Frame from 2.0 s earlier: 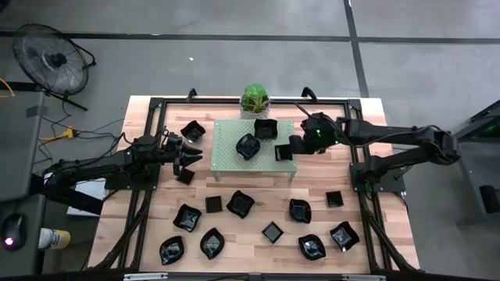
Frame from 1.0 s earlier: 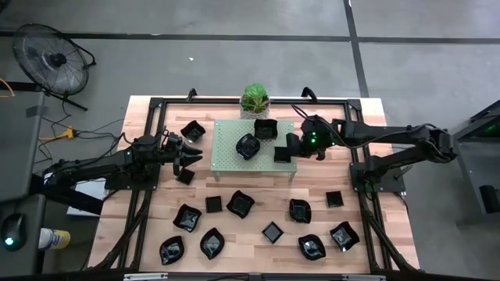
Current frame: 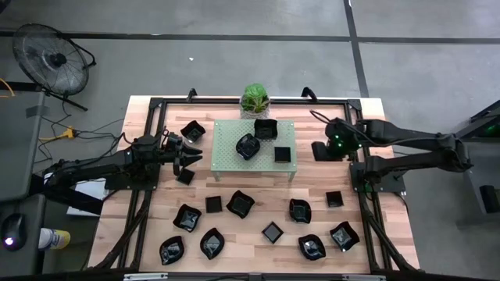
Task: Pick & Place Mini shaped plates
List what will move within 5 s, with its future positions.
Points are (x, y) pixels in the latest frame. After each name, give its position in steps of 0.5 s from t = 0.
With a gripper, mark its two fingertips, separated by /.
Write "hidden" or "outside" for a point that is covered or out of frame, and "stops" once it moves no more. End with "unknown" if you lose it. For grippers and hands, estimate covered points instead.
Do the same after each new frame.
black square mini plate: (334, 199) (334, 199) (334, 199) (334, 199) (334, 199) (334, 199) (334, 199) (334, 199) (334, 198) (333, 191) (327, 166)
robot's right gripper: (315, 160)/(320, 161) (331, 176)/(333, 172) (339, 181)/(339, 176) (333, 179)/(337, 177) (329, 193)/(335, 191) (324, 198)/(330, 197) (323, 201)/(329, 199) (326, 200)/(328, 199) (327, 201)/(328, 201) (330, 195)/(330, 195) (334, 176)/(334, 176)

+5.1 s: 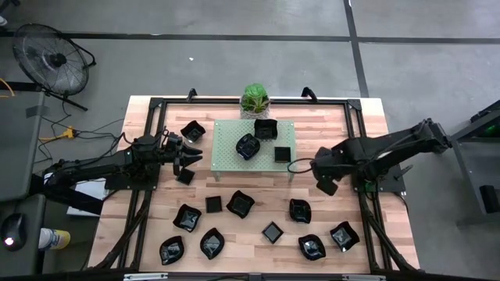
black square mini plate: (325, 160) (312, 150) (297, 145) (286, 148) (282, 151) stops
robot's right gripper: (333, 171)/(333, 171) (317, 146)/(317, 146) (300, 143)/(300, 143) (295, 149)/(295, 149) (290, 152)/(290, 152) stops

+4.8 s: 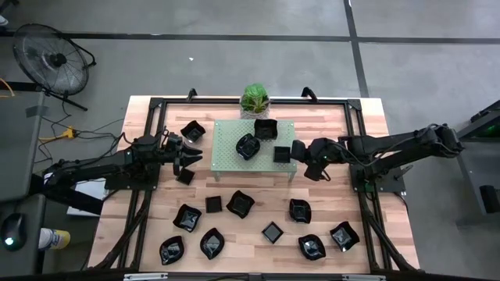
robot's right gripper: (289, 156)/(289, 156) (291, 155)/(289, 153) (298, 139)/(297, 135) (306, 131)/(309, 126) (306, 160)/(308, 156) (318, 181)/(321, 178) (321, 195)/(324, 192) (323, 206)/(326, 202) (322, 210)/(325, 207) (330, 232)/(333, 229) (333, 241)/(336, 237)

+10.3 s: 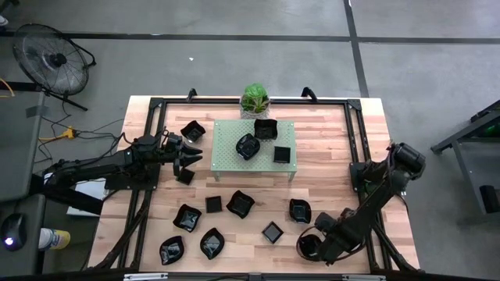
black leaf-shaped mini plate: hidden hidden hidden hidden (283, 133) (269, 128) stops
robot's right gripper: (335, 235)/(335, 235) (339, 214)/(339, 214) (337, 184)/(337, 184) (318, 152)/(318, 152) (283, 133)/(283, 133) (275, 129)/(275, 129) (275, 129)/(275, 129) (276, 131)/(276, 131) (280, 128)/(280, 128) (276, 135)/(276, 135) (274, 135)/(274, 134)

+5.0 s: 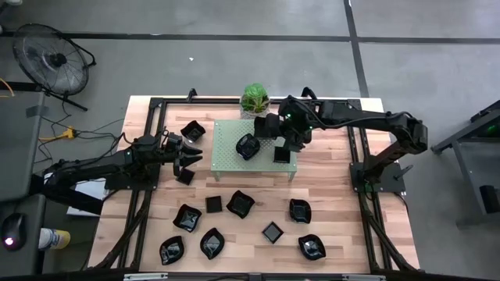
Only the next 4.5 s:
robot's right gripper: (274, 135)/(274, 134) (275, 133)/(275, 133) (275, 133)/(275, 133) (275, 134)/(274, 133) (276, 133)/(275, 133) (276, 133)/(275, 133) (275, 132)/(274, 132) (277, 133)/(273, 131) (283, 127)/(280, 123) (302, 139)/(300, 133)

